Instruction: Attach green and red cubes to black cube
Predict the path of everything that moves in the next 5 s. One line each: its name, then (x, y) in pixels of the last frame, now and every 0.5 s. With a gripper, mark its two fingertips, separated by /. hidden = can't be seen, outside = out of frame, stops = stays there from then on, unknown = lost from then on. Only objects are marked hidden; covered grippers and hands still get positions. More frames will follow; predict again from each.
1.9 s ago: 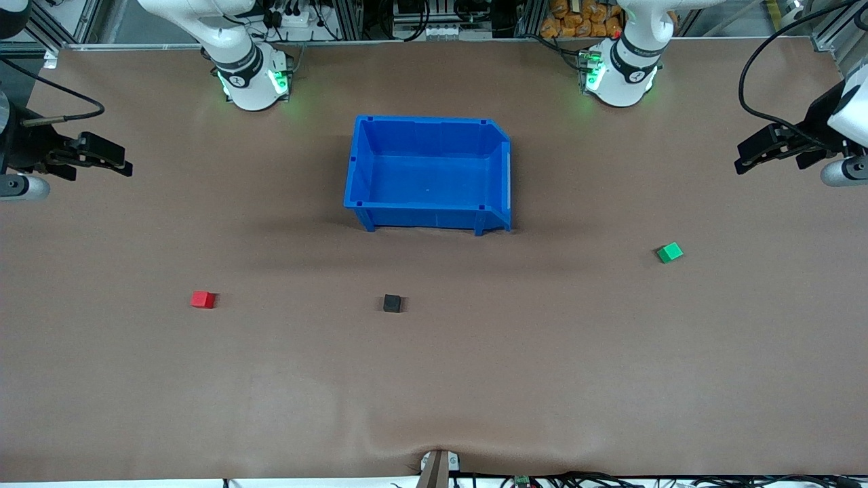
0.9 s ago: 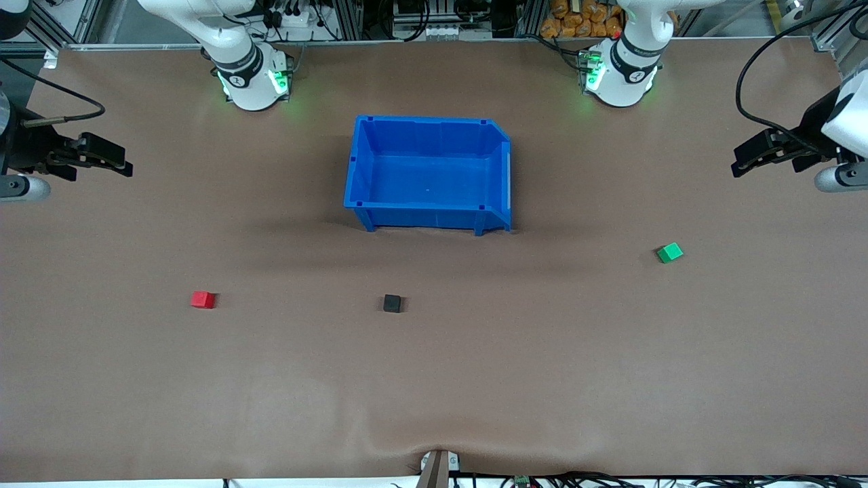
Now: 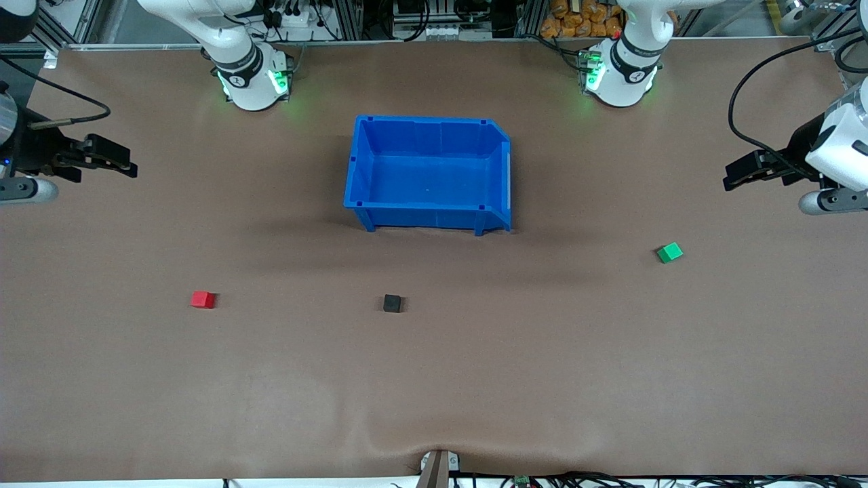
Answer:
robot's left gripper: (729, 189)/(784, 184) (725, 195)/(779, 190) (717, 209)/(769, 203) (708, 222)/(757, 216) (712, 228)/(758, 221) (709, 234)/(753, 225) (691, 241)/(731, 233) (684, 243)/(723, 236) (694, 245)/(730, 235) (686, 250)/(719, 237) (676, 258)/(707, 243)
robot's right gripper: (83, 177)/(134, 172) (90, 180)/(142, 175) (91, 195)/(143, 190) (87, 228)/(137, 227) (102, 263)/(149, 261) (139, 291)/(179, 290) (150, 299)/(188, 300) (162, 305)/(198, 306) (178, 301)/(213, 302) stops

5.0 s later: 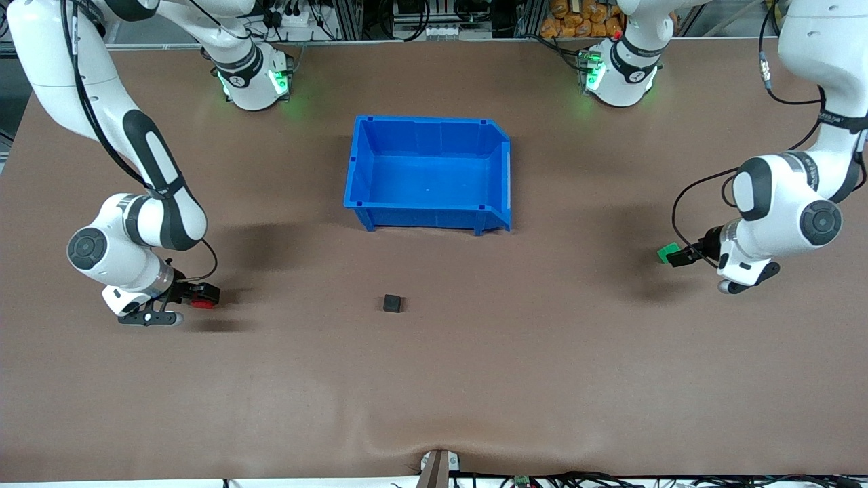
red cube: (203, 300) (203, 300) (203, 300) (210, 304) (218, 308) (226, 313) (245, 308) (299, 308) (337, 310) hidden hidden
green cube: (670, 252) (670, 252) (671, 252) (657, 260) (641, 268) (624, 277) (589, 283) (552, 291) (502, 297) (479, 304) (463, 309)
robot's left gripper: (674, 259)/(705, 244) (668, 260)/(697, 245) (671, 260)/(692, 248) (672, 261)/(683, 253) (665, 276)/(675, 266) (630, 285)/(638, 273) (591, 291)/(599, 278) (558, 300)/(564, 285) (507, 306)/(512, 291) (476, 315)/(479, 299) (468, 314)/(471, 299)
robot's right gripper: (180, 300)/(214, 300) (181, 298)/(214, 300) (198, 291)/(212, 292) (191, 297)/(205, 295) (179, 302)/(193, 295) (211, 312)/(223, 300) (230, 314)/(236, 299) (285, 314)/(288, 298) (326, 320)/(328, 305) (344, 317)/(346, 302) (360, 311)/(363, 297)

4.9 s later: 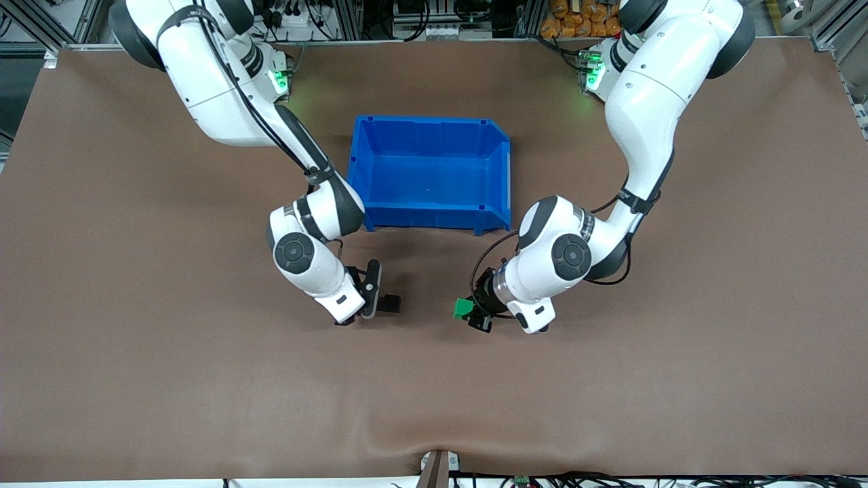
robot's right gripper: (357, 313)/(359, 298) (367, 308)/(369, 294) (361, 320)/(368, 287) (333, 327)/(347, 291) (261, 348)/(290, 319) (202, 355)/(242, 328) (168, 312)/(213, 288) (104, 231)/(154, 216) (40, 191)/(94, 184) (52, 175)/(103, 172) (48, 169)/(99, 167)

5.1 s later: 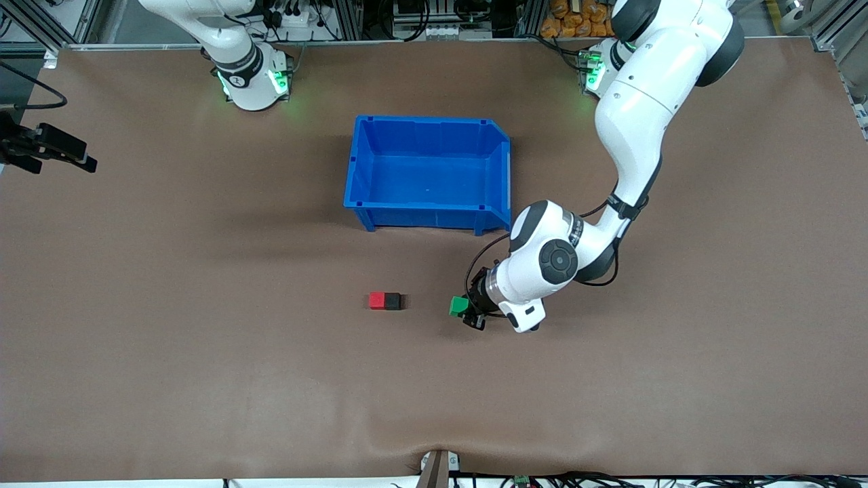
red cube: (377, 301) (377, 301) (377, 301) (377, 301) (377, 301) (377, 298) (387, 299) (392, 298) (398, 297) stops
green cube: (460, 306) (447, 308) (427, 306) (415, 302) (410, 301) (407, 300) (417, 301) (420, 299) (426, 298) stops
black cube: (393, 301) (393, 301) (393, 301) (393, 301) (393, 301) (392, 300) (402, 301) (407, 299) (413, 298) stops
robot's left gripper: (465, 313)/(468, 298) (453, 314)/(455, 299) (429, 314)/(431, 299) (421, 309)/(424, 295) (416, 305)/(418, 291) (413, 304)/(415, 290) (423, 305)/(424, 290) (428, 302)/(429, 287) (434, 303)/(435, 289) (436, 303)/(437, 288) (437, 311)/(441, 282)

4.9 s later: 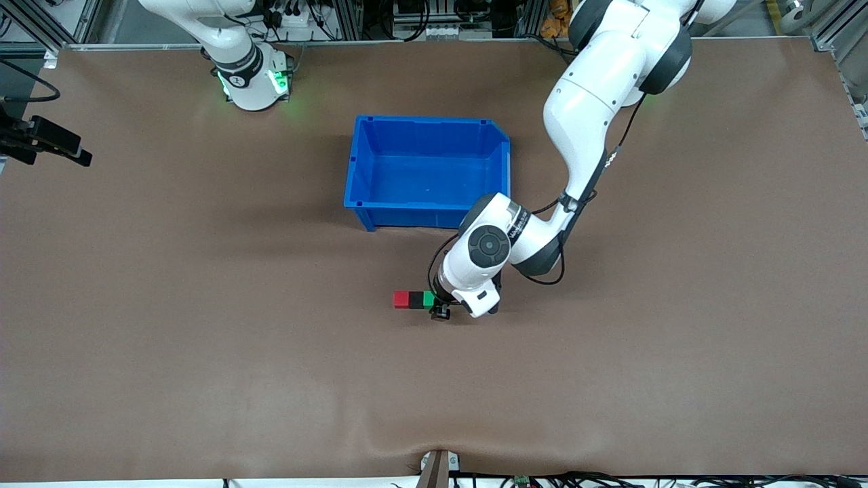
robot's left gripper: (436, 308)/(439, 283) (460, 318)/(469, 280) (535, 325)/(551, 283) (622, 309)/(642, 267) (686, 300)/(708, 260) (713, 278)/(747, 243) (742, 258)/(784, 230) (742, 236)/(790, 213) (756, 199)/(807, 181) (755, 182)/(808, 169) (746, 179)/(798, 167)

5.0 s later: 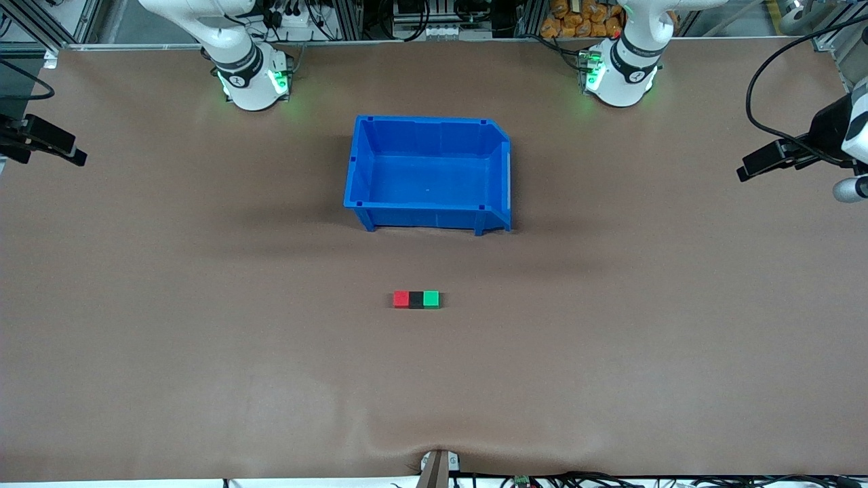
robot's left gripper: (744, 179)/(796, 167) (743, 181)/(796, 169) (750, 178)/(806, 170) (754, 177)/(811, 168) (758, 173)/(815, 165) stops

